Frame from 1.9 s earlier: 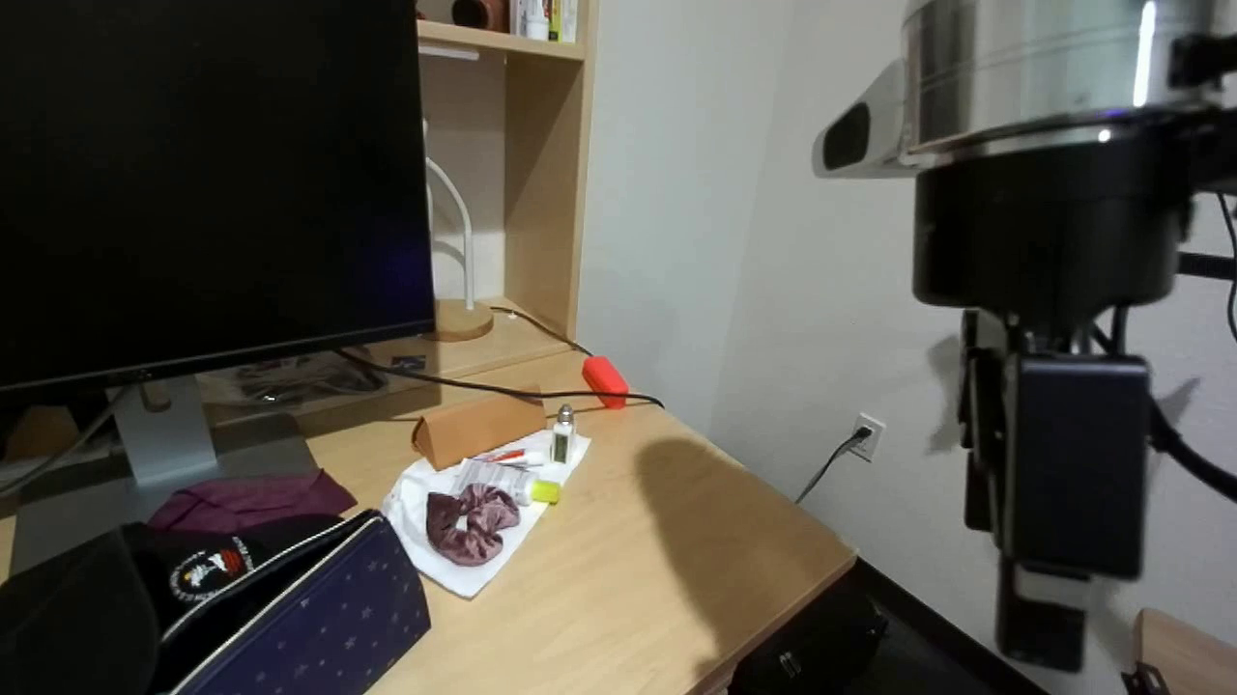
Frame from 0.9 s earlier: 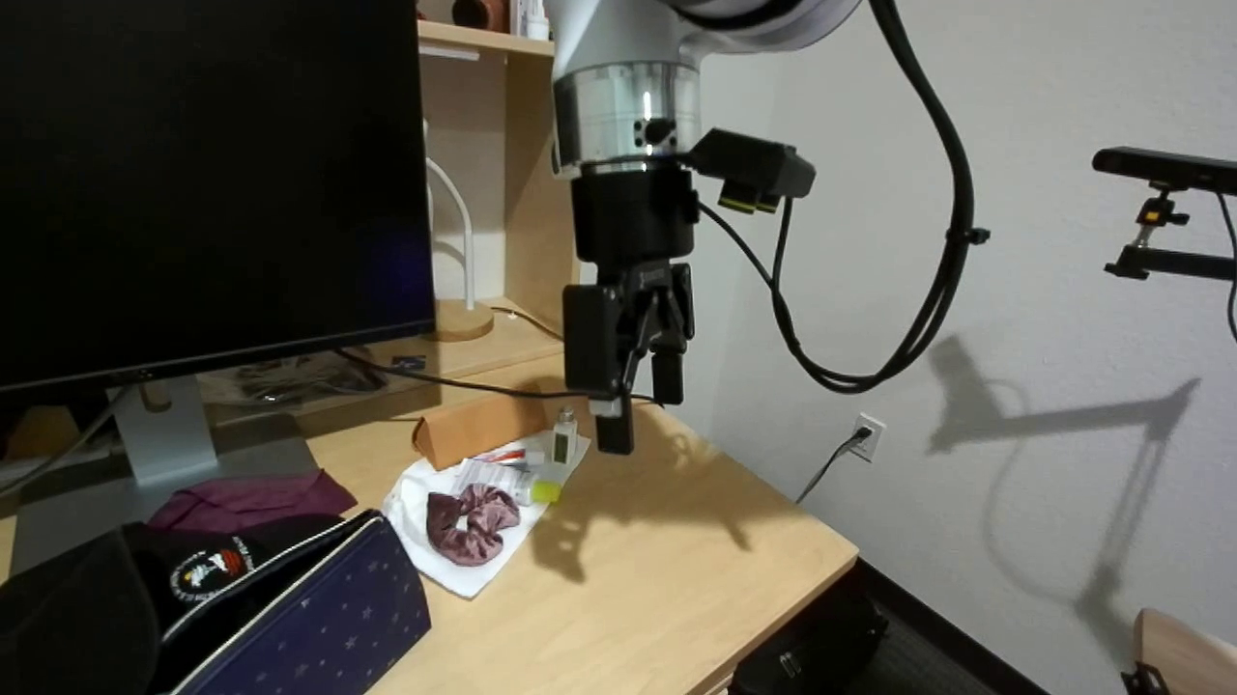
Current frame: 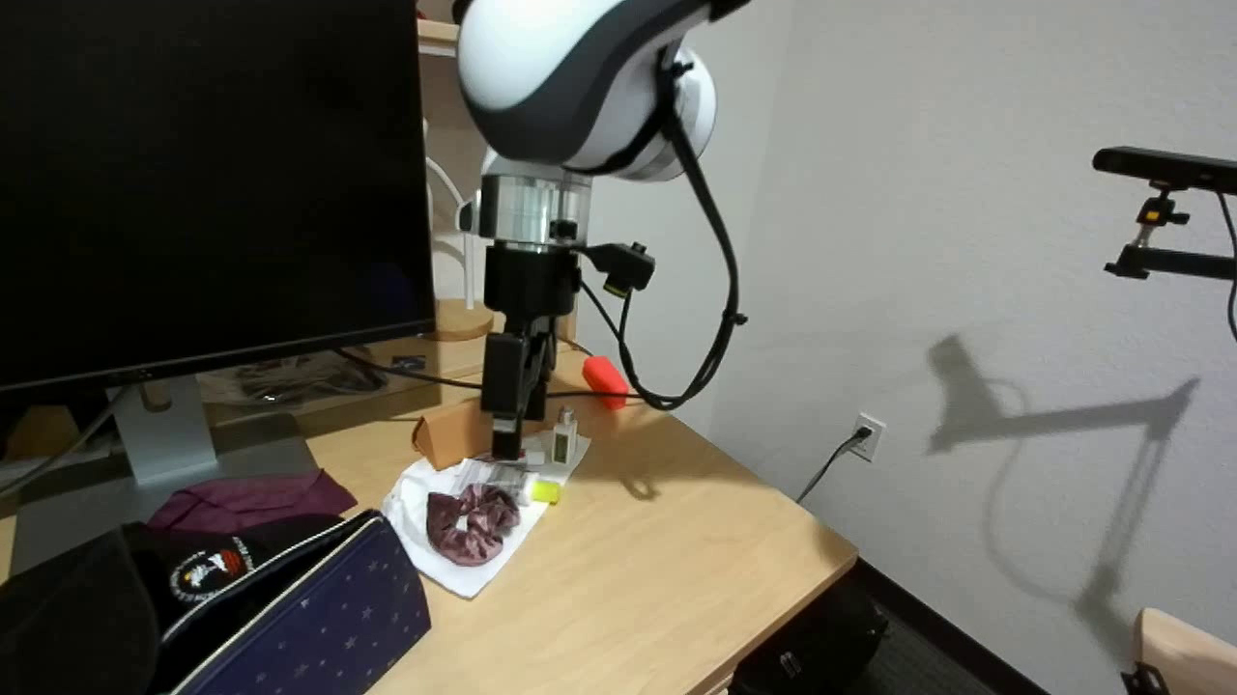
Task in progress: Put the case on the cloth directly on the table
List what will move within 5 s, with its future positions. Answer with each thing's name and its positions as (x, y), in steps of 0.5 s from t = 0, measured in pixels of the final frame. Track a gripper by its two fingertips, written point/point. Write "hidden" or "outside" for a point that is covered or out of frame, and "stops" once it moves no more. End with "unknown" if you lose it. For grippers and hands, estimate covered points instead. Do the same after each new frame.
brown triangular glasses case: (479, 427) (479, 427) (479, 427) (479, 427) (479, 427) (479, 427) (478, 427) (476, 427) (493, 422) (520, 416) (547, 409)
white cloth: (479, 508) (479, 508) (479, 508) (479, 508) (479, 508) (479, 508) (479, 508) (479, 508) (491, 501) (510, 492) (528, 483)
purple satin scrunchie: (472, 523) (472, 523) (472, 523) (472, 523) (472, 523) (472, 523) (472, 523) (472, 523) (482, 516) (498, 506) (514, 496)
small glass bottle with silver cap: (562, 436) (562, 436) (562, 436) (562, 436) (562, 436) (562, 436) (562, 436) (562, 436) (576, 435) (596, 433) (617, 430)
clear bottle with yellow-green cap: (510, 483) (510, 483) (510, 484) (510, 485) (510, 484) (510, 483) (510, 483) (510, 483) (523, 479) (542, 474) (560, 469)
small red and white tube: (512, 458) (512, 458) (512, 458) (512, 458) (512, 458) (512, 458) (512, 458) (512, 458) (526, 454) (546, 449) (566, 444)
gripper: (535, 420)/(508, 456) (516, 433)/(491, 464) (514, 443)/(494, 481) (512, 446)/(494, 487) (503, 419)/(479, 460) (502, 404)/(476, 444) (486, 399)/(458, 439) (464, 390)/(432, 431) (471, 402)/(445, 444) (499, 405)/(476, 445) (543, 402)/(520, 437)

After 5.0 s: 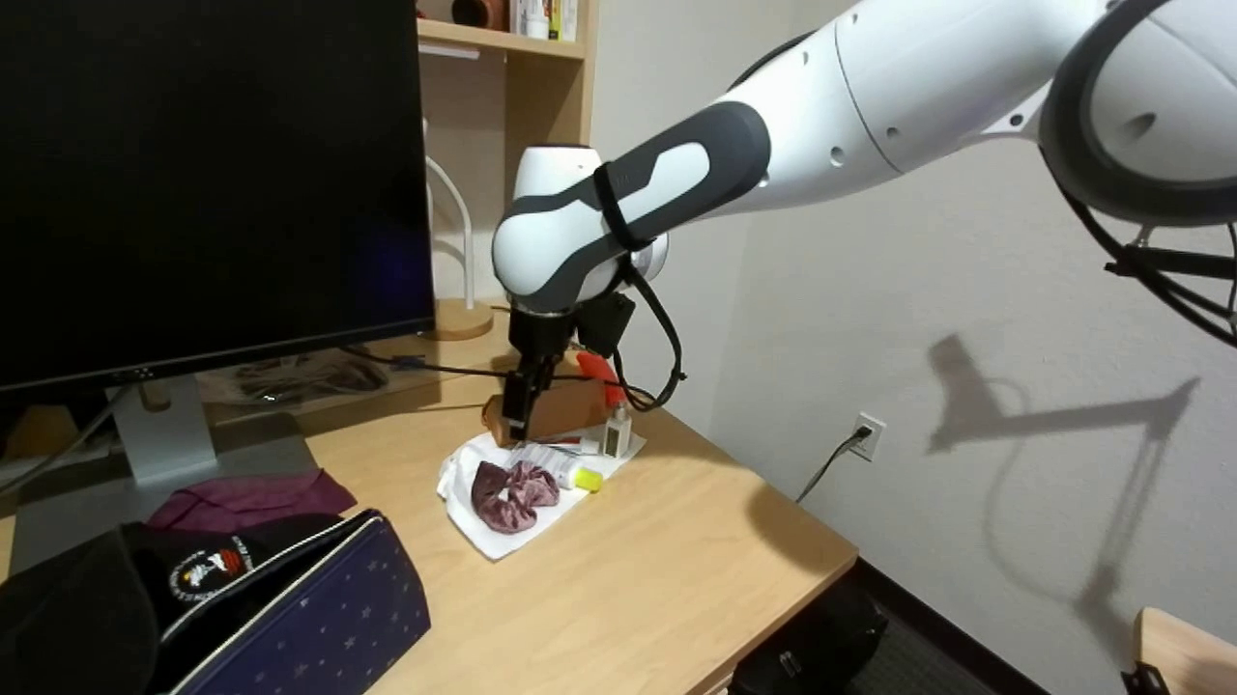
brown triangular glasses case: (547, 409) (539, 411) (539, 411) (539, 411) (539, 411) (539, 412) (536, 418) (526, 423) (517, 414) (535, 401) (578, 396)
white cloth: (528, 483) (526, 488) (526, 488) (526, 488) (526, 488) (526, 488) (519, 496) (501, 503) (479, 488) stops
purple satin scrunchie: (514, 496) (514, 502) (514, 502) (514, 502) (514, 502) (514, 502) (505, 509) (476, 516) (431, 500) (419, 496) (419, 496)
small glass bottle with silver cap: (617, 430) (613, 432) (613, 432) (613, 432) (613, 432) (613, 432) (608, 438) (591, 453) (567, 467) stops
clear bottle with yellow-green cap: (560, 469) (560, 471) (560, 471) (560, 471) (560, 471) (560, 471) (553, 477) (528, 487) (494, 488) stops
small red and white tube: (566, 444) (564, 446) (564, 446) (564, 446) (564, 446) (564, 446) (559, 452) (542, 463) (520, 468) stops
gripper: (543, 402)/(520, 437) (533, 399)/(509, 434) (526, 379)/(501, 413) (534, 379)/(507, 412) (551, 389)/(524, 421) (554, 387)/(526, 418) (552, 399)/(526, 427) (541, 412)/(528, 426) (524, 409)/(517, 416) (540, 385)/(532, 391) (581, 380)/(573, 384)

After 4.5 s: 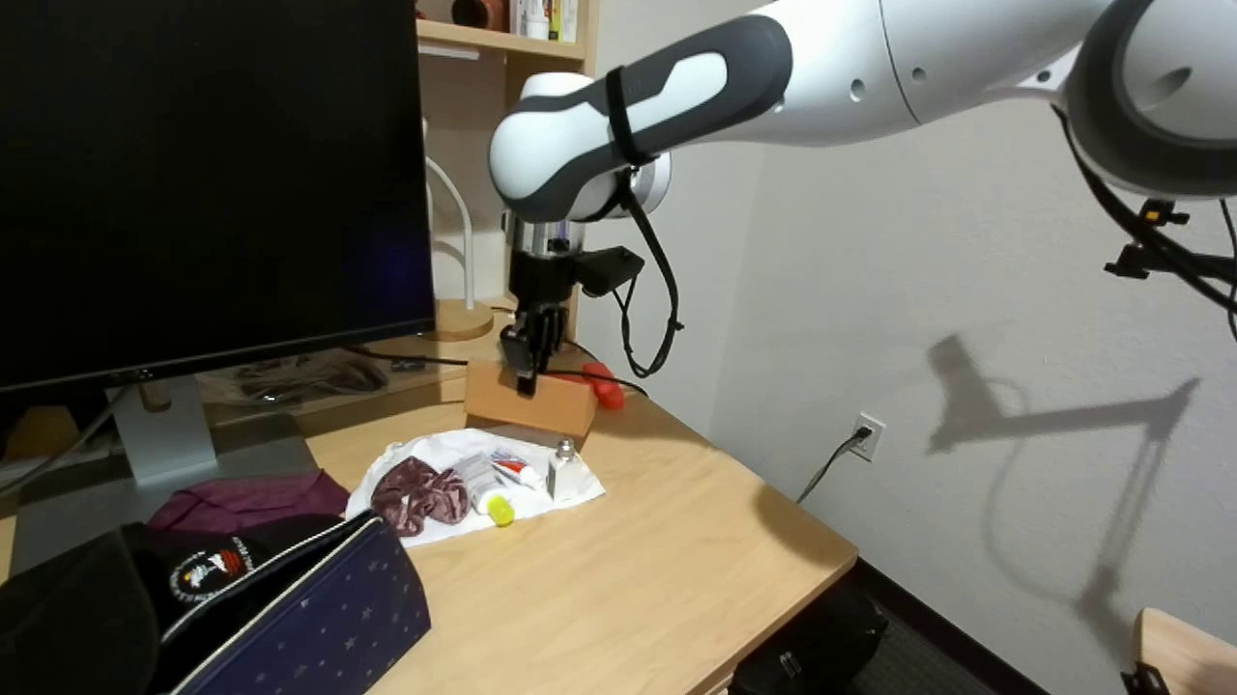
brown triangular glasses case: (532, 402) (576, 393) (607, 436) (652, 451) (697, 465) (734, 481) (745, 499) stops
small glass bottle with silver cap: (560, 471) (561, 473) (574, 494) (578, 504) (582, 514) stops
gripper: (537, 387)/(529, 392) (580, 378)/(571, 382) (611, 424)/(599, 425) (665, 445)/(652, 446) (732, 458)/(718, 461) (736, 463)/(723, 466) (751, 489)/(738, 492) (756, 487)/(732, 492) (735, 437)/(685, 443) (656, 370)/(599, 371) (603, 426)/(545, 431)

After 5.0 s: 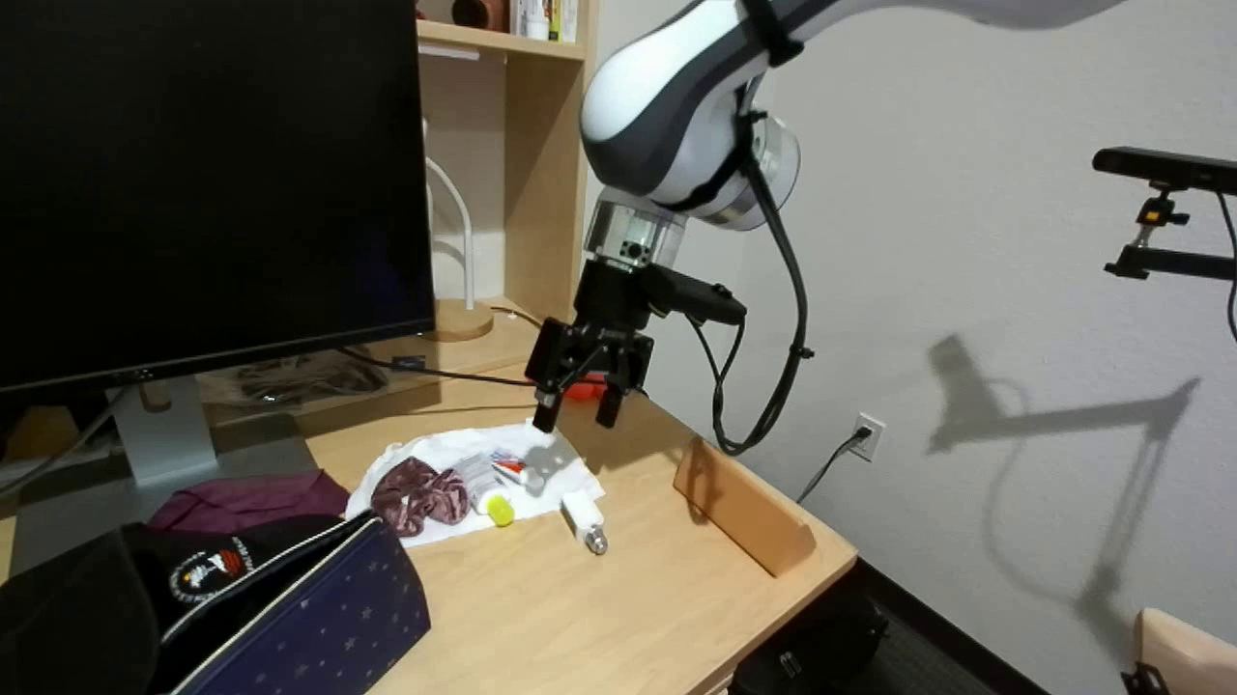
gripper: (603, 426)/(545, 431) (595, 475)/(525, 492) (621, 471)/(540, 495) (614, 468)/(535, 492) (622, 473)/(548, 501) (636, 493)/(566, 525) (639, 504)/(569, 532) (639, 514)/(566, 535) (619, 527)/(560, 545) (599, 536)/(578, 543) (605, 544)/(591, 548)

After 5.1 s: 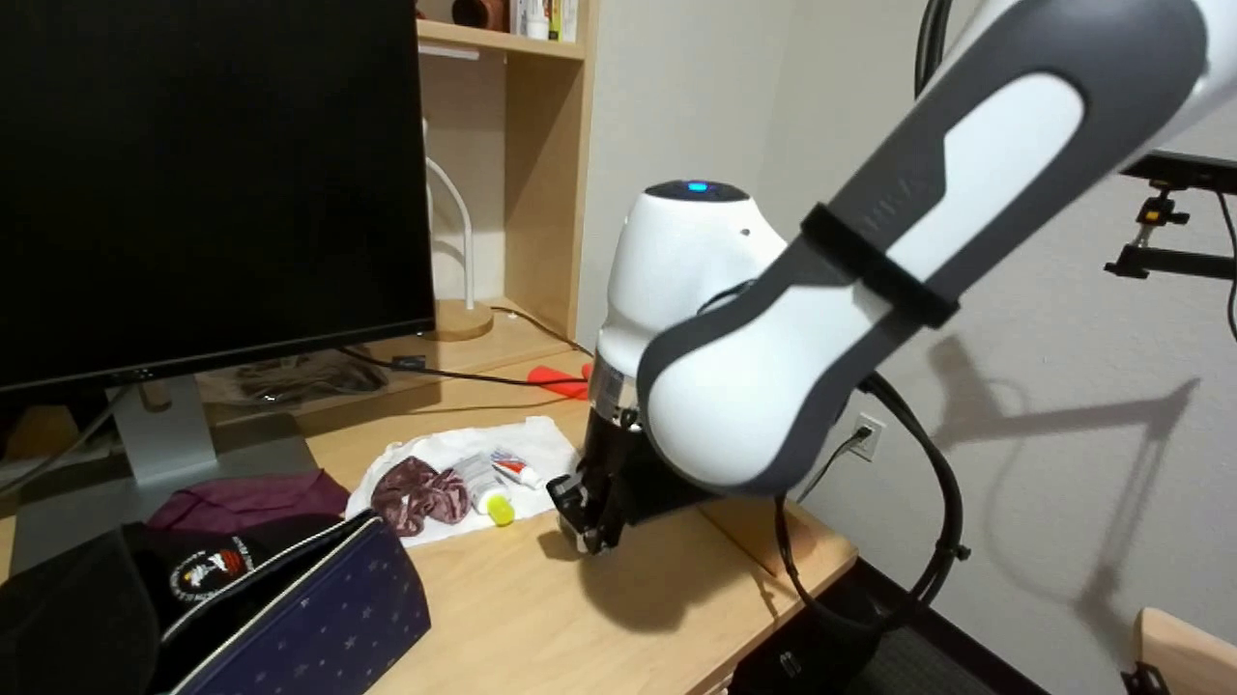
gripper: (608, 541)/(594, 546) (646, 478)/(639, 480) (657, 460)/(627, 468) (642, 431)/(583, 447) (630, 462)/(559, 482) (645, 502)/(572, 523) (639, 537)/(563, 557) (629, 549)/(556, 571) (606, 553)/(564, 568) (599, 551)/(582, 558) (610, 547)/(594, 553)

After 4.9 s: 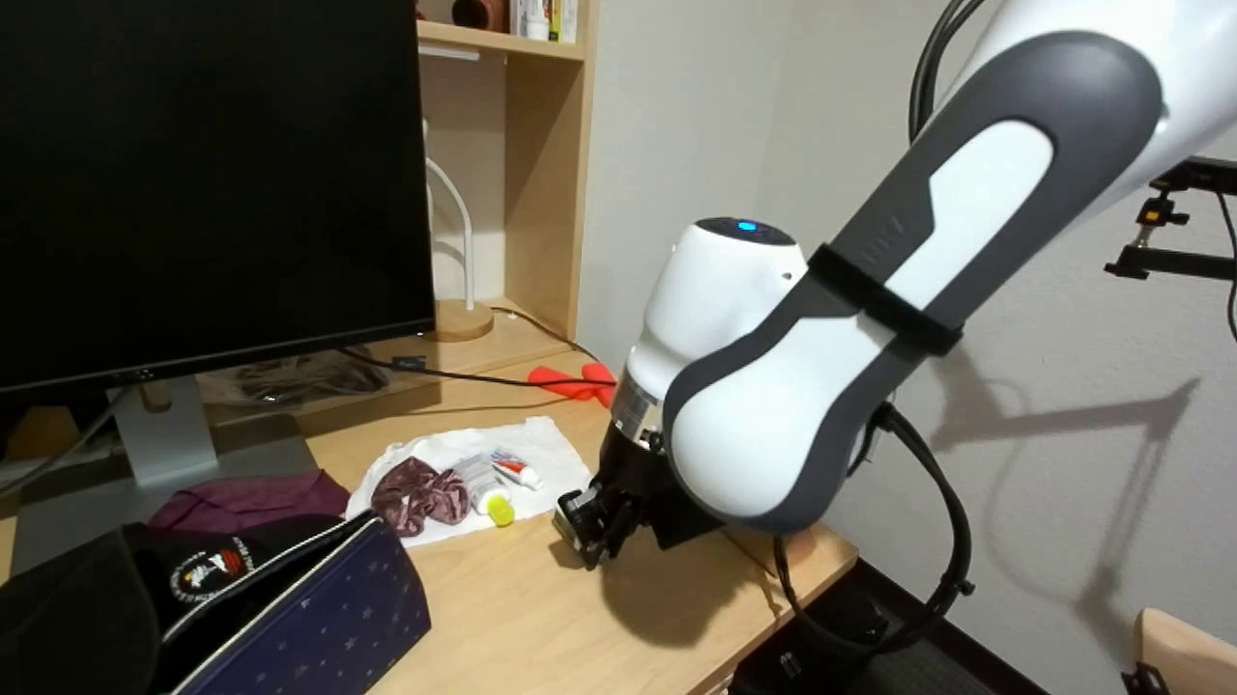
small glass bottle with silver cap: (586, 533) (627, 466) (641, 466) (651, 469) (649, 470) (635, 479) (618, 486) (606, 479) (610, 470) (606, 472) (600, 475)
gripper: (604, 553)/(589, 559) (656, 480)/(640, 484) (656, 462)/(641, 466) (691, 472)/(674, 476) (688, 470)/(671, 474) (682, 485)/(665, 490) (648, 487)/(632, 491) (632, 477)/(616, 480) (639, 466)/(623, 468) (636, 462)/(620, 464) (628, 469)/(612, 471)

